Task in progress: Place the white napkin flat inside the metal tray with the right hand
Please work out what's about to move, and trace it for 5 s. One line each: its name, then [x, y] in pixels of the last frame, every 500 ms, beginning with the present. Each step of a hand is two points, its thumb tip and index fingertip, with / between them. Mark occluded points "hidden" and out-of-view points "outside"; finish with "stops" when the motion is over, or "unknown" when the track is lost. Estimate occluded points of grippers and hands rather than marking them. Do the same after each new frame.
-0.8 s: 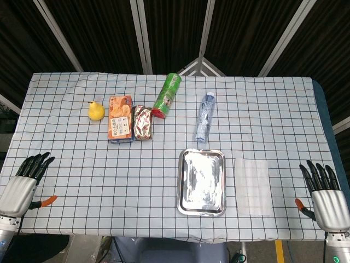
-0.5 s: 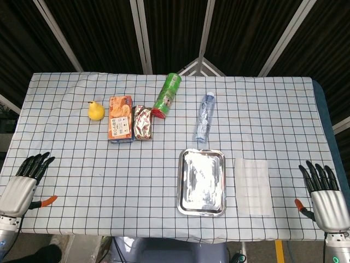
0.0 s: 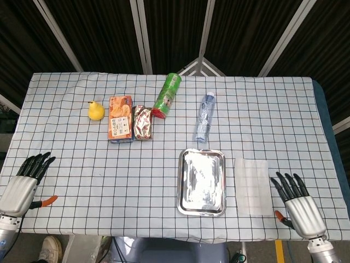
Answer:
white napkin: [253, 187] [253, 187] [253, 187] [253, 187] [252, 185] [251, 182] [249, 182] [224, 176] [207, 177] [202, 181] [209, 183]
right robot hand: [276, 212]/[272, 179] [262, 215]/[255, 190] [266, 216]/[258, 191] [268, 217]/[260, 192] [266, 214]/[260, 194] [262, 210]/[259, 198] [257, 208]/[255, 199] [238, 195]/[237, 188] [220, 197]/[218, 190] [215, 203]/[213, 196] [222, 207]/[219, 199]

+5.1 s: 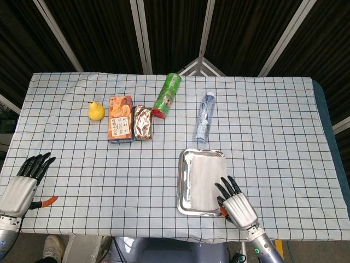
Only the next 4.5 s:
right robot hand: [221, 208]/[219, 199] [220, 207]/[217, 198] [221, 209]/[209, 184] [220, 212]/[207, 186] [225, 212]/[208, 186] [220, 210]/[209, 194] [219, 208]/[208, 194] [216, 209]/[206, 194] [226, 202]/[211, 178] [268, 197]/[257, 168]

